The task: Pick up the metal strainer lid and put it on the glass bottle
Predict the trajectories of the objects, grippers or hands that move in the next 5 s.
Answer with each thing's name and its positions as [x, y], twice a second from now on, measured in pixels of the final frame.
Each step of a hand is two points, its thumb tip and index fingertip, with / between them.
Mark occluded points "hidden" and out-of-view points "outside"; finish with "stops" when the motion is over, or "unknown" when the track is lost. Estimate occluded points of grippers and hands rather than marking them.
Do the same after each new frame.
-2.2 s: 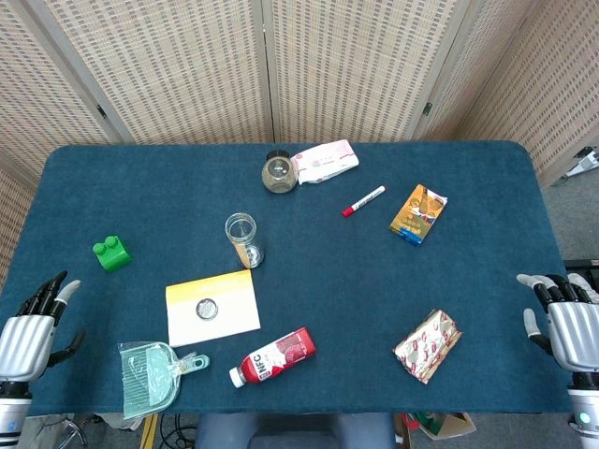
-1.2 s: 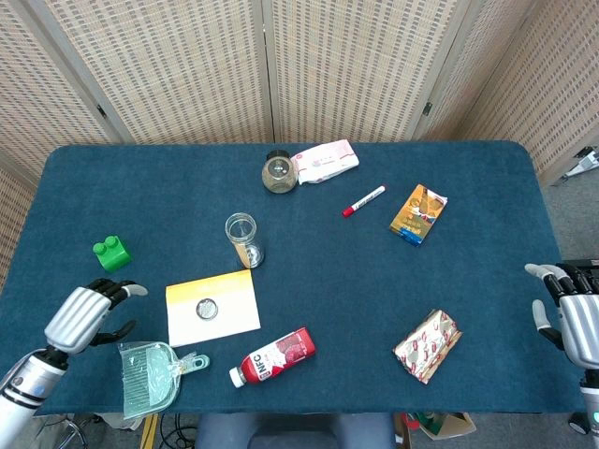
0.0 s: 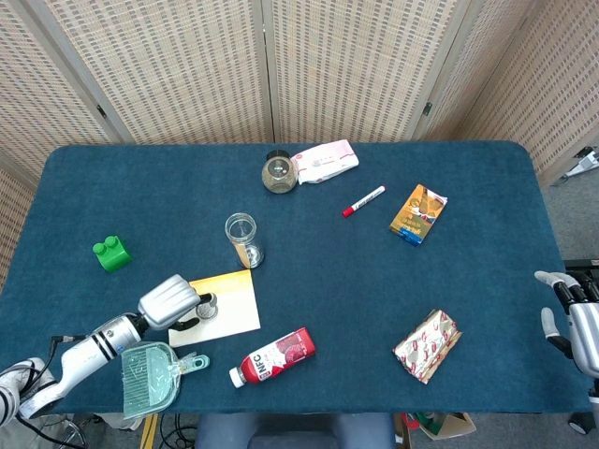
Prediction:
metal strainer lid: [207, 309] [207, 309] [206, 308] [199, 309] [196, 310] [197, 311] [197, 311] [197, 310] [197, 305] [192, 281] [194, 249]
left robot hand: [198, 320]/[214, 303] [205, 316]/[220, 301] [199, 315]/[213, 299] [189, 315]/[203, 299] [184, 316]/[196, 301] [191, 316]/[196, 307] [192, 316]/[196, 308] [194, 314]/[197, 308] [195, 308]/[197, 302] [191, 283]/[194, 274] [192, 249]/[195, 241]
right robot hand: [546, 310]/[535, 273] [550, 311]/[540, 275] [555, 313]/[546, 277] [555, 313]/[546, 277] [554, 311]/[544, 276] [557, 313]/[547, 277] [559, 313]/[549, 277] [561, 314]/[551, 278] [562, 314]/[552, 277] [558, 312]/[548, 276] [544, 314]/[533, 279]

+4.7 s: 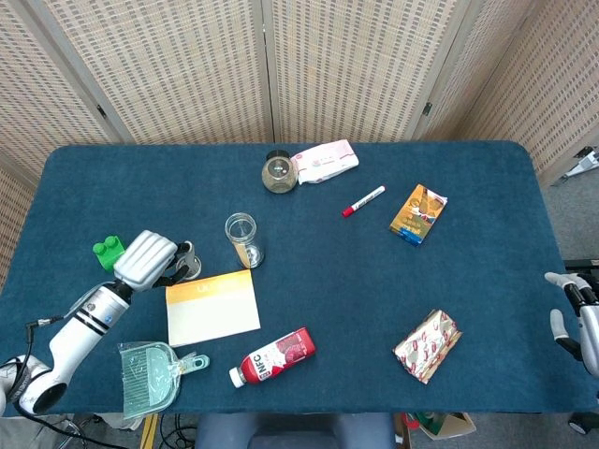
metal strainer lid: [188, 268] [197, 237] [221, 229] [240, 224] stops
left robot hand: [187, 268]/[191, 259] [196, 236]/[198, 229] [220, 228]/[222, 220] [239, 222]/[242, 215] [242, 224]/[245, 218] [241, 224]/[243, 219] [239, 224]/[245, 213] [235, 228]/[244, 211] [231, 239]/[242, 216] [233, 243]/[245, 221] [236, 246]/[247, 225]
right robot hand: [555, 311]/[546, 275] [537, 316]/[524, 282] [539, 316]/[526, 281] [543, 316]/[531, 282] [551, 317]/[540, 283] [552, 317]/[541, 283] [555, 318]/[544, 283] stops

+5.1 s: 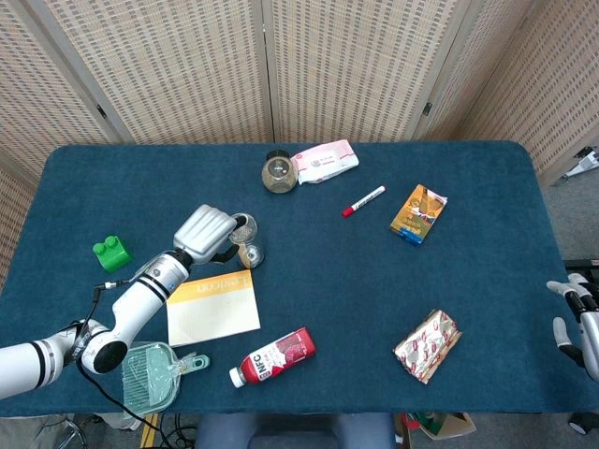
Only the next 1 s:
left robot hand: [237, 246]/[247, 225] [237, 245]/[249, 224] [215, 230]/[228, 203]

